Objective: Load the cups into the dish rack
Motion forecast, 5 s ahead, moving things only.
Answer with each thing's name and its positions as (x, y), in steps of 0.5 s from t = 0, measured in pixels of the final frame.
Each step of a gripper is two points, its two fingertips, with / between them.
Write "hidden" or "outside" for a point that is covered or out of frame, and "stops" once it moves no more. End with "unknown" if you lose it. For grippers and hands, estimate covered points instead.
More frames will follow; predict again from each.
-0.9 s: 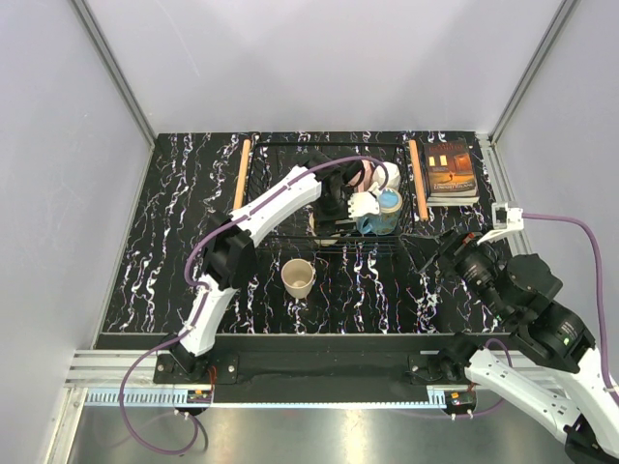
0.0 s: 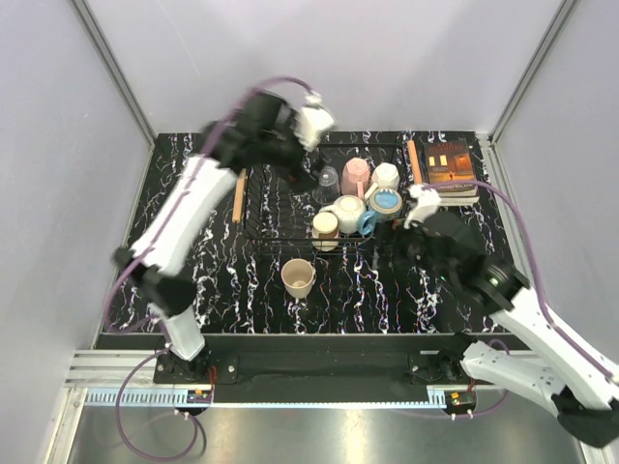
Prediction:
beige tumbler cup: (298, 278) (298, 278) (298, 278) (298, 278) (304, 252) (315, 198) (292, 183) (282, 186) (277, 176) (271, 151) (272, 178)
robot's left gripper: (300, 156)/(319, 186) (251, 203)/(277, 218) (236, 201)/(265, 215) (225, 191)/(256, 204) (218, 182)/(250, 195) (230, 169)/(250, 174) (259, 185)/(256, 185) (268, 193)/(261, 198) (268, 194)/(264, 196) (247, 143)/(258, 143) (257, 184)/(276, 192)
robot's right gripper: (358, 246)/(390, 239) (290, 287)/(310, 268) (277, 296)/(289, 282) (285, 297)/(288, 293) (289, 289)/(289, 289) (323, 203)/(323, 203) (308, 182)/(308, 182) (299, 180)/(299, 180) (297, 180)/(297, 180) (330, 208)/(340, 212) (362, 229)/(375, 229)

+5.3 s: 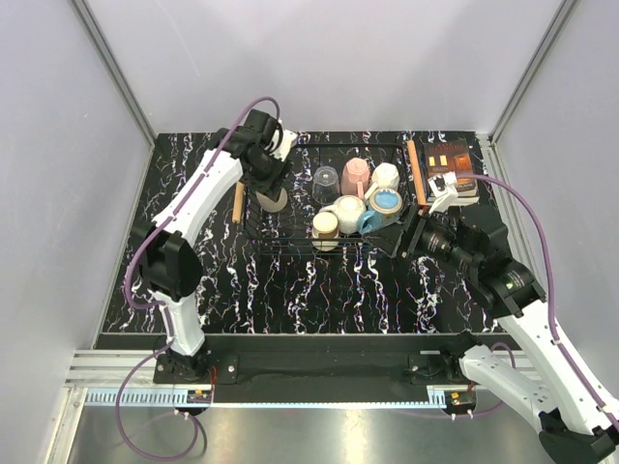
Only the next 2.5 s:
beige tumbler cup: (271, 195) (277, 213) stops
robot's left gripper: (258, 190)/(277, 199) (266, 207)/(283, 218) (262, 204)/(287, 221) (263, 192)/(289, 210) (254, 153)/(285, 172) (241, 176)/(275, 191)
robot's right gripper: (363, 235)/(378, 235) (366, 238)/(381, 238) (366, 240)/(381, 240) (362, 239)/(379, 240) (360, 232)/(386, 233) (369, 198)/(404, 201)

